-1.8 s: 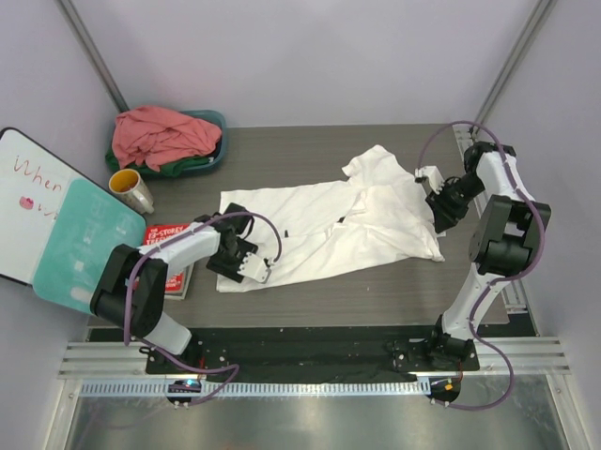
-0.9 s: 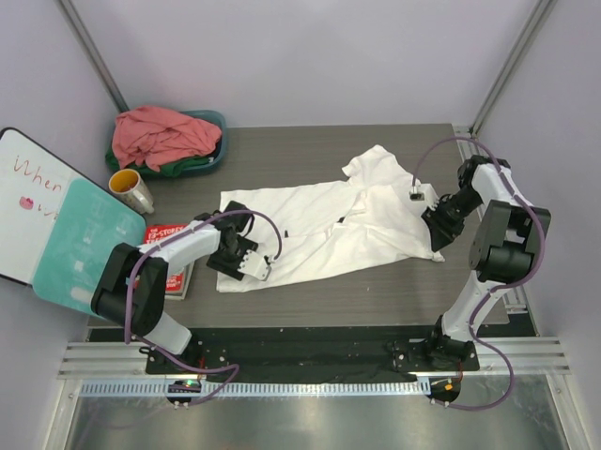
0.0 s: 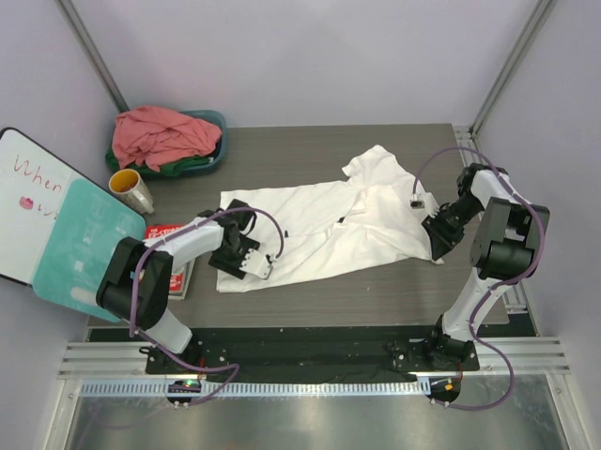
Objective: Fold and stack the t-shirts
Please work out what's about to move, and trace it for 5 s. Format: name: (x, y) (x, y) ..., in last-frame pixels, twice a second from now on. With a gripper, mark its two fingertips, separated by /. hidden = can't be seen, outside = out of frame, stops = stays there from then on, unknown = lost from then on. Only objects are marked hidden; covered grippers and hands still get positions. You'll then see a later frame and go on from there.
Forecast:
robot's left gripper: (231, 249)/(222, 266) (232, 248)/(223, 265) (233, 248)/(224, 265) (230, 252)/(223, 264) (221, 249)/(220, 250) (220, 248)/(219, 250) (222, 248)/(211, 267) (219, 216)/(211, 241) (219, 197)/(219, 197) (229, 184)/(229, 184) (230, 197)/(230, 197)
robot's right gripper: (434, 259)/(436, 255) (437, 253)/(440, 250) (434, 256)/(436, 253) (434, 253)/(434, 253) (443, 255)/(443, 255) (450, 260)/(450, 260) (452, 266)/(454, 262) (455, 213)/(457, 209) (417, 188)/(417, 188) (391, 171)/(391, 171) (384, 174)/(384, 174)

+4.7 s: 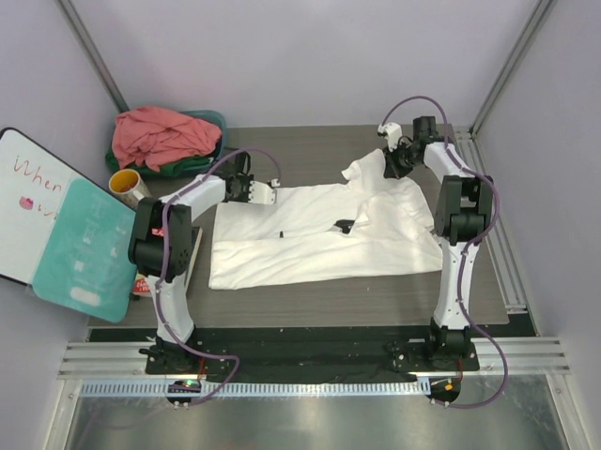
robot's left gripper: (232, 190)/(232, 190) (227, 193)/(227, 193) (224, 182)/(223, 191) (219, 175)/(219, 182) (221, 221)/(221, 221) (219, 227)/(219, 227) (218, 229)/(218, 229) (218, 229)/(218, 229) (220, 229)/(220, 229) (220, 229)/(220, 229) (221, 219)/(221, 227)
robot's right gripper: (385, 176)/(385, 176) (386, 173)/(386, 173) (388, 170)/(390, 168) (385, 168)/(388, 162) (362, 209)/(361, 200) (354, 220)/(352, 210) (355, 223)/(353, 210) (353, 216)/(353, 215) (346, 214)/(345, 210) (342, 204)/(341, 196) (362, 170)/(367, 161)

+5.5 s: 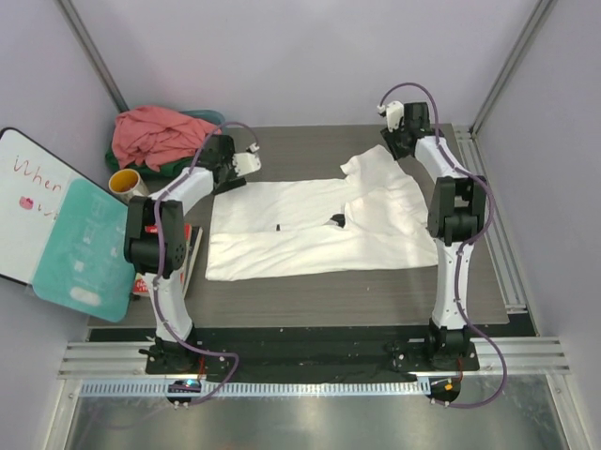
robot's left gripper: (210, 159)/(219, 184) (220, 168)/(227, 196) (218, 174)/(221, 202) (216, 171)/(218, 199) (208, 172)/(219, 197) (203, 173)/(216, 197) (216, 168)/(220, 185) (227, 174)/(226, 194) (227, 164)/(228, 183) (218, 168)/(240, 179) (215, 177)/(239, 178)
robot's right gripper: (392, 154)/(401, 149) (383, 155)/(394, 153) (380, 146)/(392, 145) (376, 148)/(385, 148) (380, 150)/(380, 150) (374, 153)/(374, 153) stops

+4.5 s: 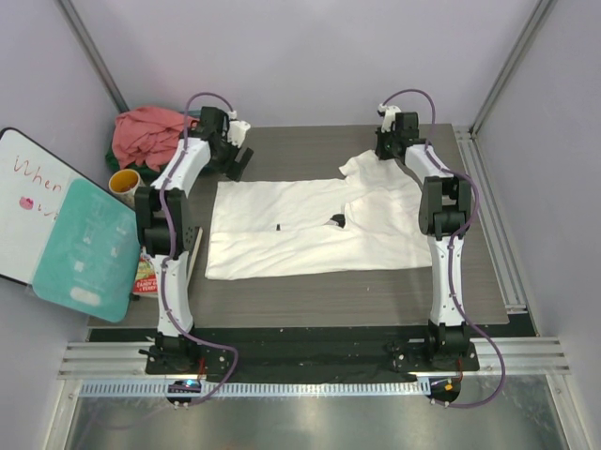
robot's left gripper: (218, 167)/(240, 180) (215, 177)/(239, 178) (215, 187)/(237, 186) (217, 186)/(237, 185) (218, 185)/(238, 183) (218, 184)/(234, 183) (224, 181)/(228, 181) (226, 178)/(226, 178) (217, 169)/(217, 169) (220, 181)/(220, 181) (215, 193)/(215, 193)
robot's right gripper: (375, 154)/(375, 154) (375, 154)/(375, 154) (375, 154)/(375, 154) (375, 154)/(375, 154) (375, 154)/(375, 154) (375, 154)/(375, 154) (375, 154)/(375, 154) (376, 156)/(376, 156) (383, 144)/(383, 144) (385, 152)/(385, 152) (400, 187)/(400, 187)

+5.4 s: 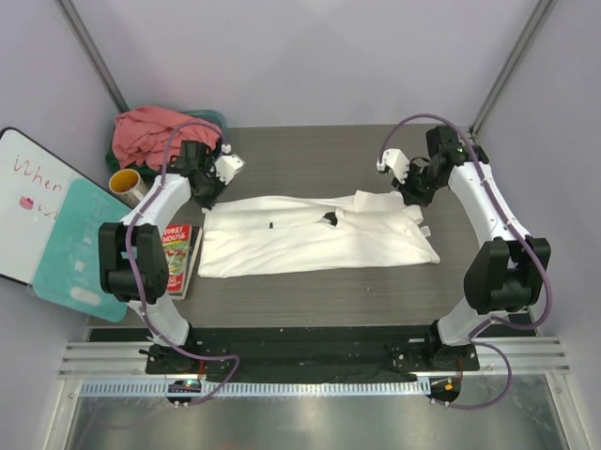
robot's left gripper: (214, 203)/(214, 203) (213, 212)/(213, 212) (214, 216)/(214, 216) (214, 217)/(214, 217) (214, 217)/(214, 217) (214, 219)/(214, 219) (214, 228)/(214, 228) (213, 230)/(214, 232) (204, 227)/(212, 243) (199, 203)/(209, 216) (208, 208)/(208, 208)
robot's right gripper: (406, 203)/(406, 203) (411, 217)/(411, 217) (412, 222)/(412, 222) (411, 223)/(411, 223) (411, 224)/(411, 224) (412, 226)/(412, 226) (413, 231)/(413, 231) (415, 238)/(415, 238) (419, 252)/(418, 242) (410, 223)/(410, 223) (399, 212)/(399, 212)

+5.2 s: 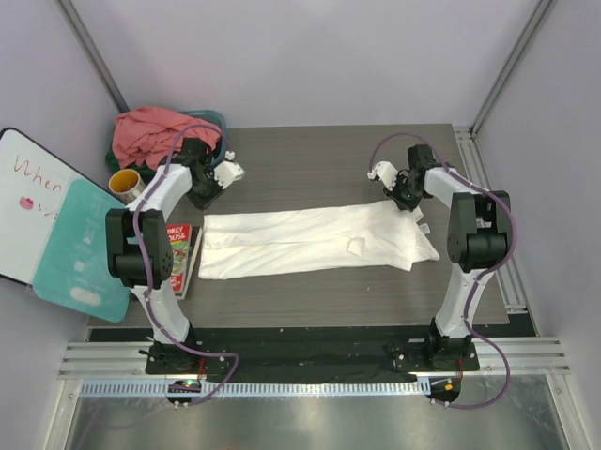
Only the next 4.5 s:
white t-shirt: (319, 239) (336, 227) (342, 223) (343, 223) (341, 222) (338, 212) (337, 202) stops
robot's left gripper: (208, 208)/(208, 208) (211, 204)/(212, 206) (240, 205)/(240, 205) (255, 228)/(255, 228) (249, 235)/(249, 236) (244, 234)/(245, 240) (249, 234)/(252, 245) (226, 185)/(237, 195) (203, 186)/(203, 186) (193, 187)/(193, 187)
robot's right gripper: (401, 208)/(401, 208) (420, 183)/(420, 183) (424, 157)/(424, 157) (417, 202)/(417, 202) (417, 210)/(417, 210) (413, 186)/(413, 186) (404, 167)/(404, 166) (382, 161)/(382, 160) (292, 188)/(292, 188) (273, 214)/(273, 214)

